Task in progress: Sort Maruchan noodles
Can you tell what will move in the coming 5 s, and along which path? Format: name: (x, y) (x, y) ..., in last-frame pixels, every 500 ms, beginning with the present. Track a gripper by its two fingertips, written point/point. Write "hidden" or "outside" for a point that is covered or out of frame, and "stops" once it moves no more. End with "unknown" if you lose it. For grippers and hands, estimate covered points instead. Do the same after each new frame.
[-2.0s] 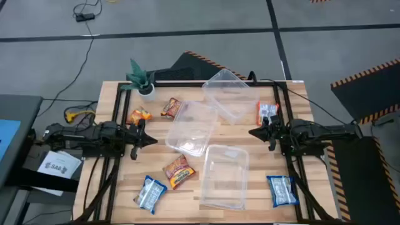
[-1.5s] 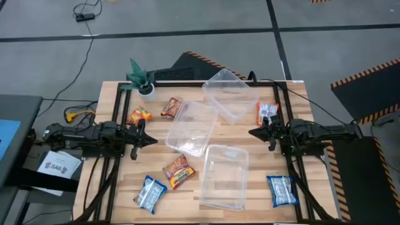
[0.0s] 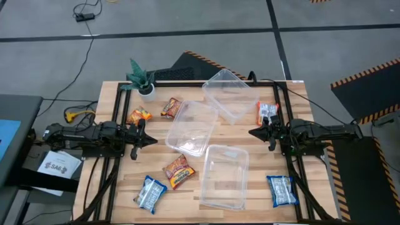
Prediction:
orange and white noodle packet: (267, 114) (267, 114) (267, 114) (267, 114) (267, 114) (267, 114) (275, 104) (250, 72) (230, 99) (231, 102) (231, 104)
robot's left gripper: (157, 142)/(157, 142) (157, 142)/(157, 142) (157, 142)/(157, 142) (157, 142)/(157, 142) (157, 142)/(157, 142) (157, 142)/(157, 142) (157, 142)/(157, 142) (157, 142)/(157, 142) (157, 142)/(157, 142) (150, 117)/(150, 117) (138, 120)/(146, 123)
robot's right gripper: (249, 132)/(249, 132) (256, 121)/(256, 121) (263, 99)/(263, 98) (277, 102)/(286, 107) (274, 107)/(282, 112) (267, 110)/(274, 115) (276, 100)/(276, 100) (254, 71)/(254, 72) (233, 90)/(236, 90) (232, 84)/(240, 85) (231, 86)/(240, 87)

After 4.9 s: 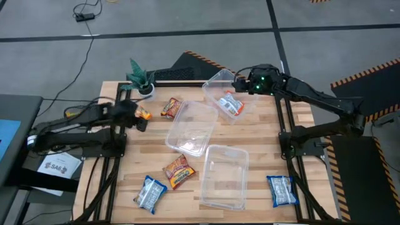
orange and yellow noodle packet: (139, 116) (139, 116) (139, 117) (146, 103) (179, 84) (213, 88) (217, 92) (221, 97) (224, 99) stops
robot's left gripper: (141, 119)/(147, 122) (135, 113)/(143, 116) (136, 114)/(143, 116) (145, 107)/(145, 107) (178, 77)/(178, 77) (219, 78)/(219, 78) (217, 77)/(221, 83) (181, 76)/(188, 82) (160, 104)/(167, 109) (164, 108)/(172, 112) (164, 108)/(165, 108)
robot's right gripper: (231, 85)/(240, 86) (231, 87)/(239, 87) (231, 87)/(239, 87) (231, 86)/(239, 87) (229, 76)/(236, 77) (241, 65)/(242, 65) (240, 66)/(242, 66) (239, 69)/(241, 68) stops

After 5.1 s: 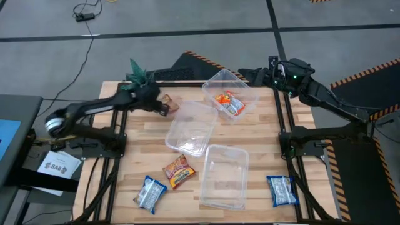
crumpled red-brown noodle packet: (168, 105) (180, 112) (185, 122) (186, 133) (187, 137) stops
red-brown and yellow noodle packet: (179, 172) (179, 172) (179, 172) (179, 172) (179, 172) (183, 171) (178, 168) (180, 138) (193, 132) (196, 128) (196, 128)
robot's left gripper: (161, 105)/(162, 105) (161, 99)/(161, 99) (179, 120)/(181, 124) (161, 142)/(164, 152) (163, 161)/(166, 171) (173, 166)/(176, 176) (167, 181)/(167, 181) (173, 131)/(173, 131) (182, 119)/(184, 127) (158, 98)/(162, 105) (156, 100)/(158, 108)
robot's right gripper: (238, 70)/(241, 70) (238, 70)/(241, 70) (238, 70)/(241, 70) (238, 72)/(241, 72) (238, 73)/(241, 73) (238, 76)/(241, 75) (238, 76)/(242, 76) (238, 76)/(242, 76) (237, 78)/(240, 77) (279, 150)/(286, 144) (276, 184)/(289, 181)

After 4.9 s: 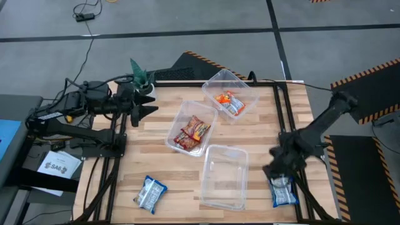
blue noodle packet: (282, 191) (282, 191) (284, 189) (257, 157) (224, 178) (224, 170) stops
blue noodle packet: (151, 194) (151, 194) (151, 194) (151, 194) (151, 194) (151, 194) (151, 194) (151, 194) (150, 194) (159, 185) (183, 163)
robot's left gripper: (155, 99)/(158, 107) (157, 100)/(158, 108) (157, 98)/(158, 106) (157, 97)/(158, 106) (157, 99)/(158, 107) (149, 148)/(148, 155) (136, 181)/(142, 188) (145, 188)/(155, 199) (145, 189)/(155, 198) (148, 192)/(148, 192) (174, 154)/(174, 154)
robot's right gripper: (274, 180)/(286, 177) (277, 188)/(289, 185) (282, 186)/(283, 186) (257, 154)/(257, 154) (227, 175)/(229, 172) (229, 154)/(233, 146) (231, 137)/(236, 130) (233, 137)/(238, 130) (234, 137)/(239, 130) (234, 137)/(239, 130) (229, 129)/(234, 123)

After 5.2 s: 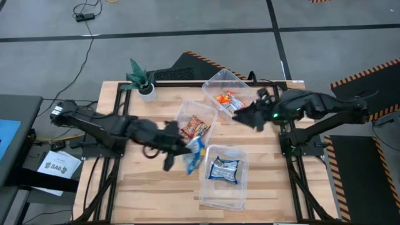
blue noodle packet: (193, 154) (222, 159) (230, 160) (231, 159) (231, 159) (229, 162) (226, 171) (222, 179) stops
robot's left gripper: (193, 150)/(193, 150) (227, 158)/(227, 158) (232, 157)/(232, 157) (232, 156)/(232, 156) (232, 156)/(232, 156) (232, 156)/(232, 156) (232, 154)/(231, 158) (229, 140)/(227, 152) (192, 122)/(190, 133) (168, 104)/(167, 115) (163, 107)/(161, 119)
robot's right gripper: (232, 119)/(234, 114) (254, 96)/(252, 92) (254, 95)/(253, 90) (254, 95)/(253, 90) (254, 95)/(253, 90) (254, 96)/(253, 90) (253, 96)/(253, 91) (253, 96)/(253, 91) (253, 98)/(253, 92) (253, 98)/(253, 92) (250, 102)/(250, 95)

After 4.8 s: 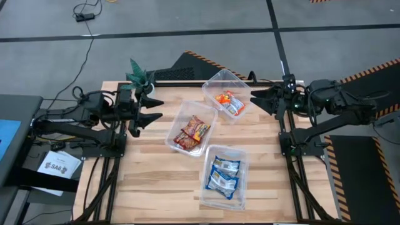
robot's left gripper: (163, 102)/(161, 113) (162, 111)/(159, 122) (146, 105)/(143, 116) (148, 111)/(145, 120) (138, 109)/(135, 119) (137, 114)/(134, 123) (141, 122)/(137, 131) (142, 128)/(140, 134) (141, 133)/(141, 133) (148, 137)/(148, 137) (152, 141)/(152, 141)
robot's right gripper: (251, 100)/(251, 93) (250, 102)/(250, 95) (250, 106)/(250, 98) (250, 106)/(250, 98) (250, 107)/(250, 99) (250, 107)/(250, 99) (249, 109)/(250, 101) stops

